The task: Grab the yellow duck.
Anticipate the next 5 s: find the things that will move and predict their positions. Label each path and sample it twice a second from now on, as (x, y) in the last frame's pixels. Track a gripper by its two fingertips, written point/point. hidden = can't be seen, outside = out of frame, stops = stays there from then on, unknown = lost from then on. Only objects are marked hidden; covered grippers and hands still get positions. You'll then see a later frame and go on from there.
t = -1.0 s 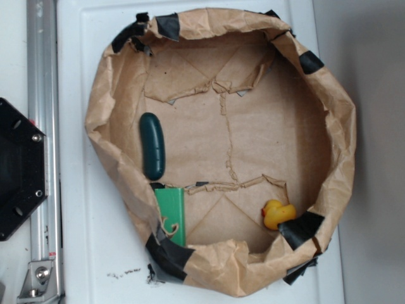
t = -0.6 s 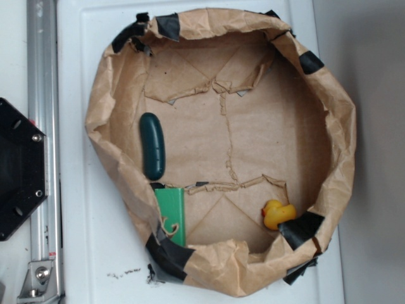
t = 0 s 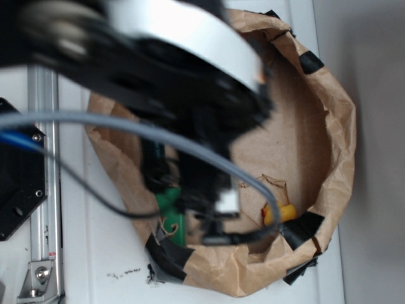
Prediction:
yellow rubber duck: (279, 215) (279, 215) (279, 215) hidden hidden (282, 216) (294, 222) (300, 230) (302, 233) (294, 215) (294, 213)
black robot gripper: (180, 171)/(221, 171) (256, 187)/(302, 190) (258, 192)/(305, 195) (258, 196)/(306, 199) (256, 194)/(304, 196) (257, 196)/(305, 198) (269, 212)/(318, 215) (277, 218)/(322, 222) (283, 220)/(327, 224) (250, 183)/(298, 185) (256, 189)/(303, 189)

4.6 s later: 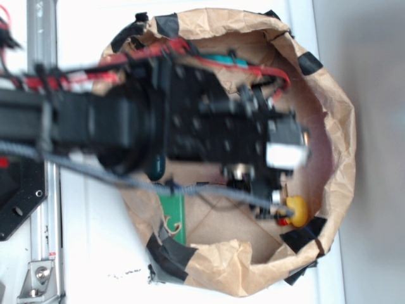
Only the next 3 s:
yellow rubber duck: (293, 212) (294, 213) (294, 214) hidden hidden hidden (254, 145)
black robot gripper: (244, 176)/(292, 177) (259, 193)/(306, 192) (270, 207)/(315, 207) (273, 218)/(316, 225) (288, 222)/(311, 224) (262, 176)/(286, 176) (246, 149)/(271, 147)

